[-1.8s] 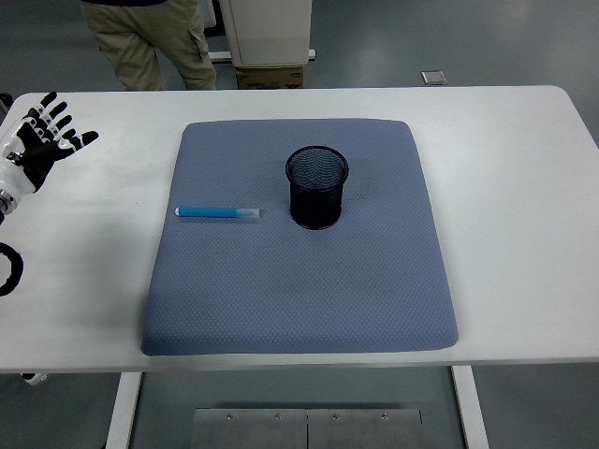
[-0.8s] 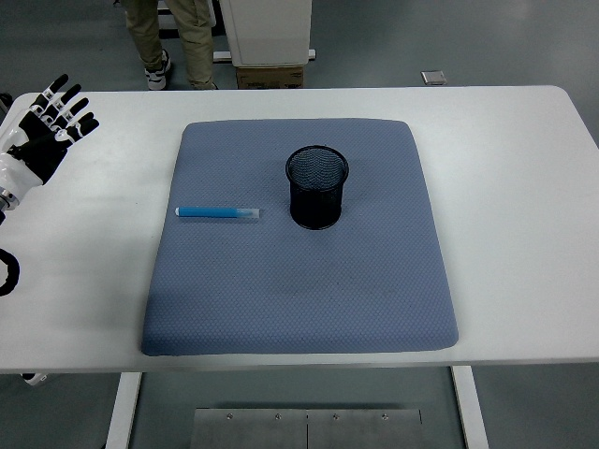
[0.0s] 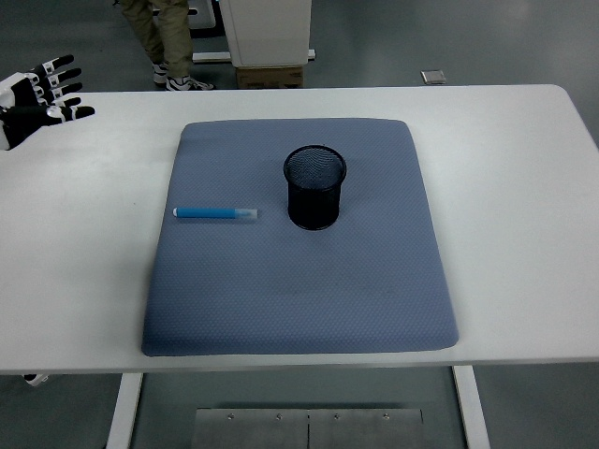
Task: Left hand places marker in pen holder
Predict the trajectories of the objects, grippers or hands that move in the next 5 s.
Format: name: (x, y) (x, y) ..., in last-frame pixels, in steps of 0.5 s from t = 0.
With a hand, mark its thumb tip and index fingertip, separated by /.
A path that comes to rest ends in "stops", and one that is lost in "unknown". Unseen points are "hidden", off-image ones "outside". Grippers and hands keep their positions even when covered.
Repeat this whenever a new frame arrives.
black and white robot left hand: (93, 110)/(72, 57) (144, 142)/(142, 83) (190, 180)/(207, 118) (200, 210)/(232, 150) (190, 219)/(233, 163) (186, 220)/(237, 170) (191, 225)/(247, 179) (203, 241)/(258, 196) (214, 237)/(267, 192) (223, 228)/(259, 200) (228, 219)/(252, 208)

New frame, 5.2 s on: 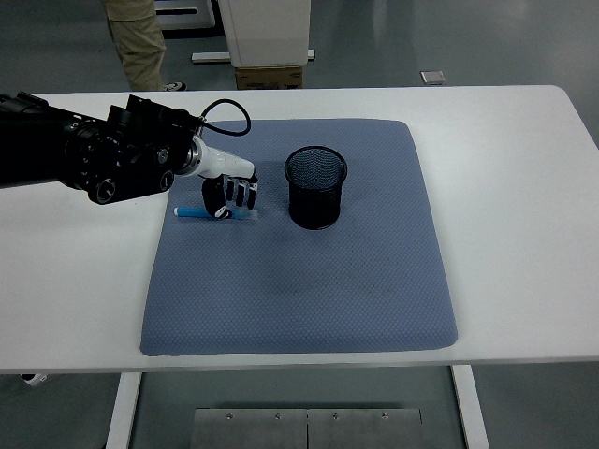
blue marker: (216, 213) (216, 213) (217, 212) (221, 207) (222, 206) (227, 200) (231, 188) (232, 164) (236, 139) (254, 128) (288, 133)
black and white robot left hand: (228, 214)/(251, 208) (230, 220)/(252, 210) (231, 219)/(251, 211) (229, 217)/(246, 213) (230, 214)/(248, 210) (237, 208)/(253, 204) (242, 195)/(258, 191) (244, 171)/(261, 167) (249, 146)/(266, 140) (269, 135)/(284, 129) (301, 138)/(318, 132)

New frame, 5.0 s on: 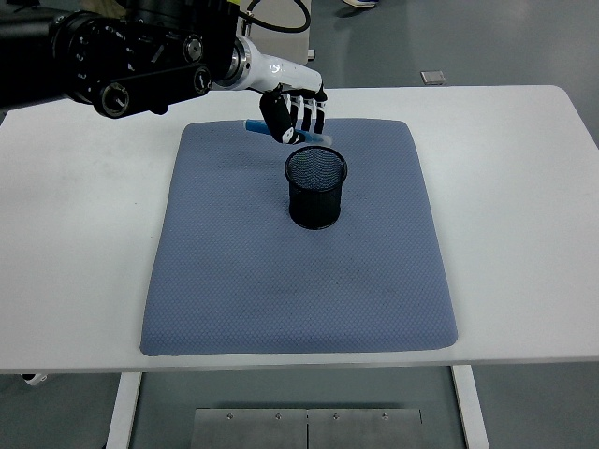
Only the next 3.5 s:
blue marker: (288, 133) (318, 139) (336, 144) (346, 146) (342, 167) (324, 182) stops
black and white robot left hand: (301, 138)/(318, 132) (332, 142)/(348, 136) (350, 146)/(366, 137) (360, 145)/(376, 134) (356, 150)/(377, 135) (349, 146)/(377, 119) (267, 119)/(279, 48) (180, 92)/(148, 30)

